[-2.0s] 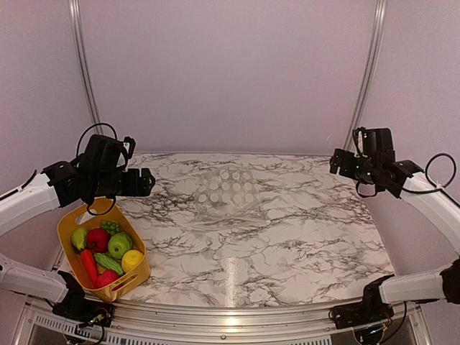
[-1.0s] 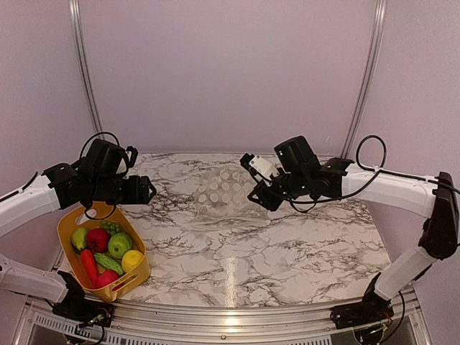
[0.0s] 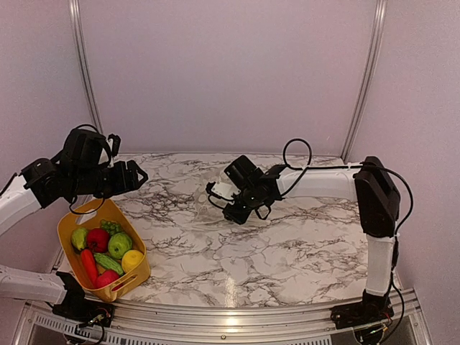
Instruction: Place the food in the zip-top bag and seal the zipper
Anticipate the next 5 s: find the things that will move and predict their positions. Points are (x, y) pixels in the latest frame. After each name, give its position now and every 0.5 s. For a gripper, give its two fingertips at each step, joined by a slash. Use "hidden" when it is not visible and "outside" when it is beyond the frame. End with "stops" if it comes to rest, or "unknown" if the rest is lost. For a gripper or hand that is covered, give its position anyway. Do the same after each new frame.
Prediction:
clear dotted zip-top bag: (227, 198) (227, 198) (230, 196) (231, 179) (230, 178) (238, 166) (246, 163) (263, 167) (264, 155) (256, 161) (252, 166)
robot's left gripper: (127, 184)/(147, 177) (121, 182)/(141, 175) (124, 185)/(143, 177) (158, 181)/(177, 172) (200, 180)/(218, 170) (210, 182)/(221, 176) (223, 170)/(236, 164) (227, 164)/(252, 157) (184, 169)/(212, 168) (127, 197)/(149, 191) (122, 224)/(137, 216)
robot's right gripper: (227, 218)/(233, 208) (230, 222)/(236, 212) (232, 205)/(232, 205) (232, 178)/(232, 178) (230, 178)/(230, 178) (252, 155)/(252, 155) (265, 158)/(265, 158) (275, 160)/(275, 160) (279, 150)/(279, 150) (270, 157)/(270, 157) (265, 161)/(265, 161)

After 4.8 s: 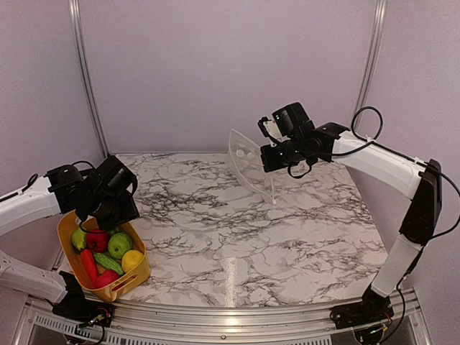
clear dotted zip-top bag: (252, 165) (252, 167) (265, 169) (279, 167) (283, 167) (301, 154) (293, 179) (286, 184) stops
yellow plastic basket: (103, 250) (103, 250) (133, 232) (166, 217) (181, 214) stops
green apple: (120, 245) (120, 245) (151, 231) (185, 219) (200, 218) stops
yellow lemon: (132, 262) (132, 262) (157, 248) (186, 239) (201, 238) stops
red apple: (98, 240) (98, 240) (132, 220) (170, 205) (185, 204) stops
green pear: (80, 239) (80, 239) (117, 215) (158, 197) (172, 195) stops
orange carrot: (89, 266) (89, 266) (118, 242) (151, 223) (165, 222) stops
green cucumber: (109, 264) (109, 264) (136, 244) (168, 229) (182, 227) stops
green grapes: (112, 229) (112, 229) hidden hidden (205, 205) stops
pinkish-red fruit: (108, 280) (108, 280) (129, 259) (157, 243) (170, 240) stops
robot's left gripper: (121, 221)/(137, 213) (127, 230)/(138, 225) (151, 219)/(151, 219) (205, 209)/(205, 209) (213, 195)/(234, 194) (175, 161)/(207, 163) (149, 167)/(180, 167) (176, 185)/(197, 184) (186, 203)/(207, 205) (187, 214)/(210, 215) (190, 218)/(210, 219)
robot's right gripper: (265, 161)/(265, 161) (266, 164)/(266, 164) (276, 167)/(276, 167) (303, 162)/(303, 162) (306, 165)/(306, 165) (313, 149)/(313, 149) (296, 175)/(296, 175) (287, 178)/(287, 178) stops

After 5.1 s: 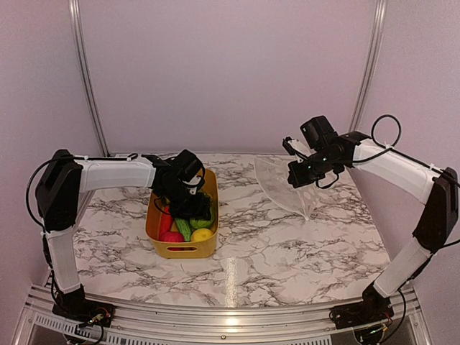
clear dotted zip-top bag: (288, 187) (286, 189) (280, 185) (275, 178) (269, 171) (271, 177) (273, 169) (294, 172) (296, 175) (295, 178) (293, 180)
green apple: (201, 218) (199, 188) (214, 162) (252, 162) (260, 165) (264, 187) (276, 200) (308, 199) (314, 199) stops
robot's left gripper: (191, 218)/(209, 218) (183, 198)/(202, 197) (205, 154)/(222, 147) (249, 166)/(266, 160) (249, 170)/(266, 163) (245, 173)/(272, 162) (223, 122)/(248, 117) (188, 162)/(217, 170) (175, 172)/(207, 179) (180, 194)/(205, 197) (185, 224)/(208, 227)
robot's right gripper: (289, 181)/(289, 181) (288, 183)/(288, 183) (280, 181)/(280, 181) (276, 169)/(276, 169) (274, 165)/(274, 165) (276, 161)/(276, 161) (294, 151)/(294, 151) (314, 140)/(314, 140) (301, 162)/(301, 162) (297, 167)/(297, 167) (295, 167)/(295, 167)

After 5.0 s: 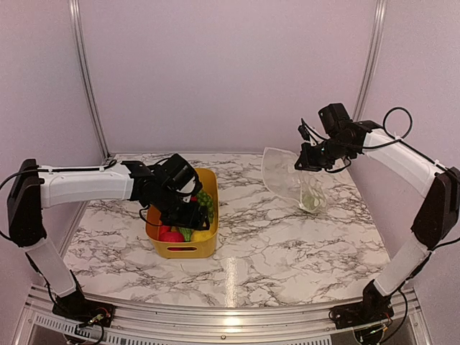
clear dotted zip-top bag: (293, 180) (293, 180) (292, 179) (291, 178) (290, 179) (287, 180) (277, 179) (264, 175) (260, 180) (274, 174) (289, 174)
green apple: (312, 199) (312, 199) (312, 199) (310, 199) (308, 200) (305, 201) (293, 203) (276, 206) (273, 213) (277, 211) (307, 198)
yellow lemon: (202, 238) (202, 238) (202, 238) (201, 235) (202, 215) (223, 165) (252, 157) (256, 170) (263, 196) (271, 194) (293, 185)
robot's left gripper: (185, 225)/(209, 228) (190, 230)/(212, 233) (192, 235)/(212, 237) (193, 235)/(211, 237) (191, 209)/(209, 210) (211, 163)/(227, 159) (247, 157)/(261, 151) (240, 164)/(261, 156) (241, 143)/(266, 134) (194, 141)/(222, 135) (176, 159)/(207, 157)
robot's right gripper: (295, 167)/(295, 167) (295, 167)/(295, 167) (295, 167)/(295, 167) (296, 165)/(296, 165) (296, 167)/(296, 167) (291, 168)/(291, 168) (284, 160)/(284, 160) (277, 157)/(277, 157) (274, 158)/(274, 158) (293, 155)/(293, 155) (302, 156)/(302, 156)

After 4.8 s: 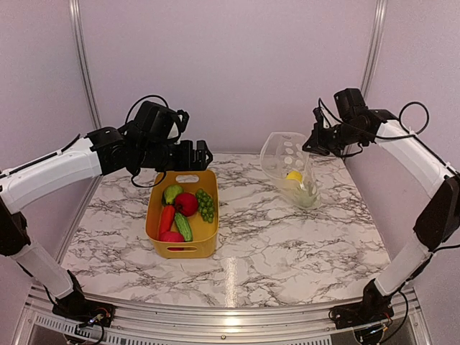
clear dotted zip-top bag: (290, 169) (288, 182) (286, 188) (284, 188) (283, 189) (282, 189) (282, 189) (282, 189) (279, 187) (276, 185) (275, 186)
green apple: (307, 196) (308, 202) (308, 206) (307, 207) (306, 207) (305, 208) (305, 208) (305, 208) (299, 212) (294, 214) (291, 215)
yellow lemon: (294, 181) (292, 191) (290, 197) (289, 198) (288, 199) (287, 199) (287, 199) (287, 199) (283, 200) (278, 200) (275, 200)
red apple: (186, 203) (186, 203) (186, 203) (186, 203) (186, 203) (186, 204) (187, 204) (185, 182) (214, 166) (250, 164) (267, 172)
robot's left gripper: (182, 160)/(212, 158) (159, 170)/(188, 169) (169, 202)/(189, 199) (176, 196)/(199, 196) (174, 191)/(197, 202) (176, 194)/(197, 207) (178, 197)/(197, 210) (174, 176)/(196, 185) (192, 162)/(216, 166) (241, 156)/(263, 157) (254, 176)/(276, 179)
robot's right gripper: (303, 149)/(303, 149) (298, 172)/(298, 172) (295, 175)/(295, 175) (290, 173)/(290, 173) (290, 172)/(290, 172) (289, 172)/(289, 172) (289, 172)/(289, 172) (290, 172)/(290, 172) (290, 167)/(290, 167) (288, 165)/(288, 165) (287, 164)/(287, 164)

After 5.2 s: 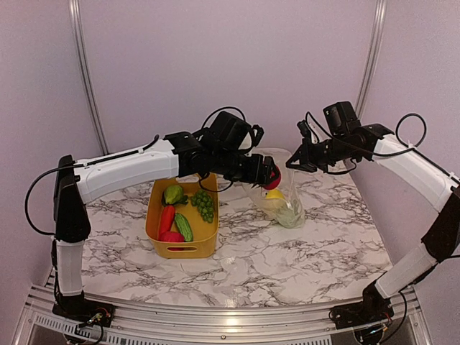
clear dotted zip-top bag: (275, 186) (273, 189) (270, 192) (266, 189) (268, 189) (269, 187) (269, 172) (286, 164) (288, 180) (286, 187) (284, 189)
green apple: (290, 216) (289, 220) (287, 224) (285, 221) (285, 221) (283, 219) (265, 207) (297, 198) (301, 209) (301, 213) (299, 214)
yellow lemon: (274, 200) (276, 202) (278, 205) (277, 204) (276, 204) (271, 201) (250, 186) (285, 180) (284, 194) (283, 199) (281, 201)
red apple: (269, 177) (267, 188) (266, 206) (266, 209) (267, 209) (268, 207) (273, 185) (293, 183) (288, 203) (286, 211) (285, 212)
robot's left gripper: (255, 174)/(278, 176) (250, 171)/(275, 170) (250, 164)/(279, 162) (233, 148)/(261, 146) (217, 181)/(233, 178) (249, 184)/(249, 184) (272, 154)/(272, 154) (267, 165)/(283, 160) (227, 159)/(256, 153) (167, 147)/(198, 136) (194, 169)/(209, 162)
robot's right gripper: (287, 165)/(287, 165) (286, 165)/(286, 165) (284, 163)/(284, 163) (283, 162)/(283, 162) (281, 166)/(281, 166) (282, 166)/(282, 166) (295, 152)/(295, 152) (302, 142)/(302, 142) (306, 159)/(306, 159) (305, 152)/(305, 152) (297, 163)/(297, 163)

